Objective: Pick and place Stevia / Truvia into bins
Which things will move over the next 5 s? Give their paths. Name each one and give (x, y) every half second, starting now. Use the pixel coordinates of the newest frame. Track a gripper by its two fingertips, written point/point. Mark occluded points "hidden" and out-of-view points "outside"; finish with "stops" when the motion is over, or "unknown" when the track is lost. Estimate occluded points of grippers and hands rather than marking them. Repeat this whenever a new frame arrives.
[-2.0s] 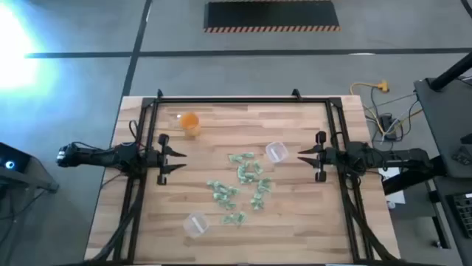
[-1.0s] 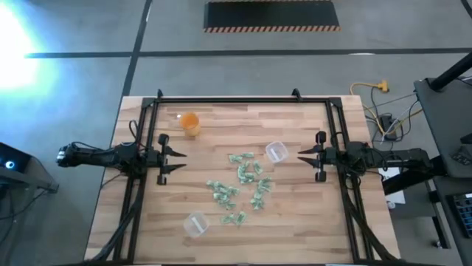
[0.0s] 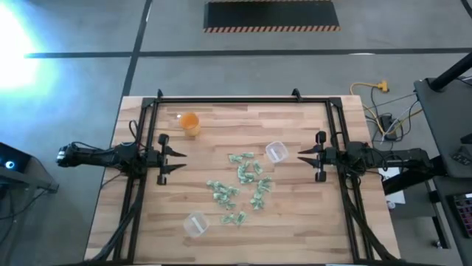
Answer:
robot's left gripper: (187, 157)/(187, 164) (187, 157)/(187, 164) (187, 157)/(187, 164) (187, 157)/(187, 164) (187, 157)/(187, 164) (187, 157)/(187, 164) (187, 157)/(187, 164) (187, 156)/(187, 163) (186, 154)/(186, 161) (181, 139)/(182, 146) (194, 158)/(193, 165)

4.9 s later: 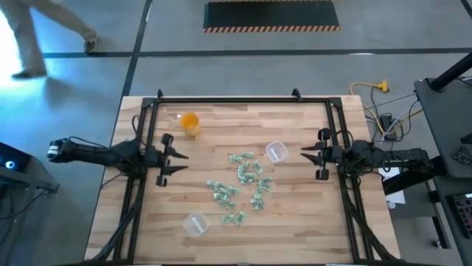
robot's left gripper: (191, 160)/(190, 167) (204, 160)/(203, 167) (214, 172)/(213, 179) (215, 178)/(214, 184) (214, 182)/(213, 188) (214, 182)/(213, 188) (214, 180)/(212, 186) (213, 182)/(212, 186) (211, 183)/(211, 183) (203, 198)/(203, 198) (201, 217)/(201, 217)

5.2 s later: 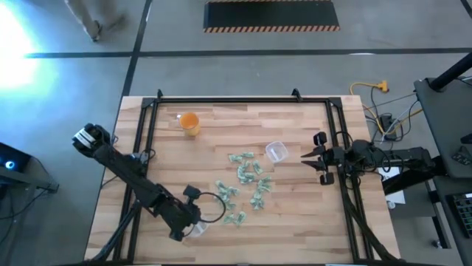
robot's left gripper: (200, 219)/(200, 219) (199, 220)/(198, 221) (196, 212)/(194, 218) (197, 186)/(197, 193) (197, 180)/(197, 187) stops
robot's right gripper: (301, 161)/(300, 158) (298, 162)/(298, 159) (293, 170)/(292, 167) (276, 180)/(275, 177) (264, 183)/(263, 180) (263, 184)/(263, 180) (262, 184)/(261, 177) (263, 184)/(262, 178) (263, 184)/(262, 179) stops

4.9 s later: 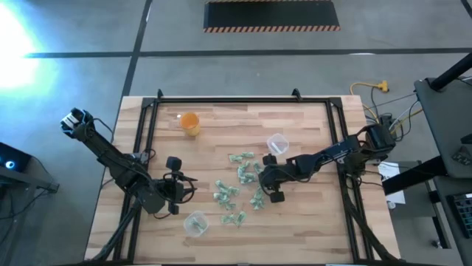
green sweetener packet: (263, 188) (263, 187) (267, 167) (270, 156) hidden hidden (277, 145) stops
robot's right gripper: (261, 184)/(261, 182) (260, 182)/(260, 182) (263, 166)/(263, 166) (272, 143)/(272, 143) (274, 142)/(275, 141) (266, 156)/(267, 150) (260, 170)/(259, 165) (257, 168)/(257, 159) (257, 169)/(257, 160) (257, 167)/(257, 161) (258, 165)/(258, 163)

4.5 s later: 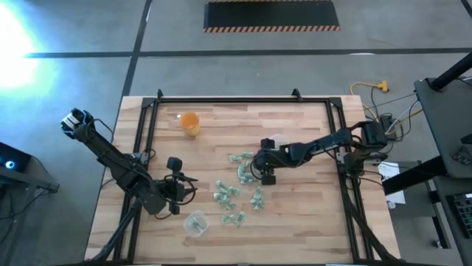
green sweetener packet: hidden hidden hidden hidden hidden hidden hidden (263, 149) hidden (275, 143) (276, 143)
robot's left gripper: (198, 180)/(197, 187) (198, 180)/(197, 187) (198, 180)/(197, 187) (198, 180)/(197, 187) (198, 180)/(197, 187) (198, 180)/(197, 187) (197, 180)/(197, 187) (197, 180)/(197, 187) (197, 180)/(197, 187) (197, 180)/(197, 187) (209, 178)/(209, 185)
robot's right gripper: (257, 167)/(257, 161) (258, 165)/(258, 163) (257, 168)/(257, 164) (257, 169)/(257, 161) (257, 169)/(257, 163) (258, 166)/(258, 166) (259, 157)/(259, 157) (261, 153)/(261, 153) (275, 144)/(275, 144) (278, 142)/(278, 140) (275, 147)/(277, 142)

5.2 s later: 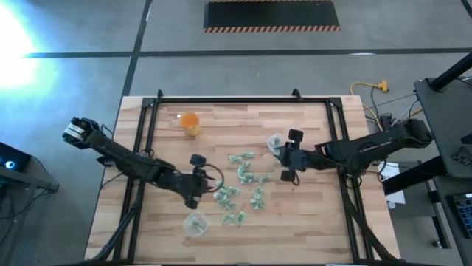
green sweetener packet: (227, 205) hidden hidden hidden hidden (219, 205) (208, 216) (199, 224) stops
robot's left gripper: (215, 180)/(214, 186) (231, 198)/(228, 204) (234, 199)/(232, 204) (233, 201)/(231, 204) (234, 199)/(234, 199) (232, 199)/(232, 199) (209, 217)/(209, 217) (200, 218)/(200, 218) (200, 217)/(199, 219) (215, 196)/(214, 200) (222, 197)/(221, 201)

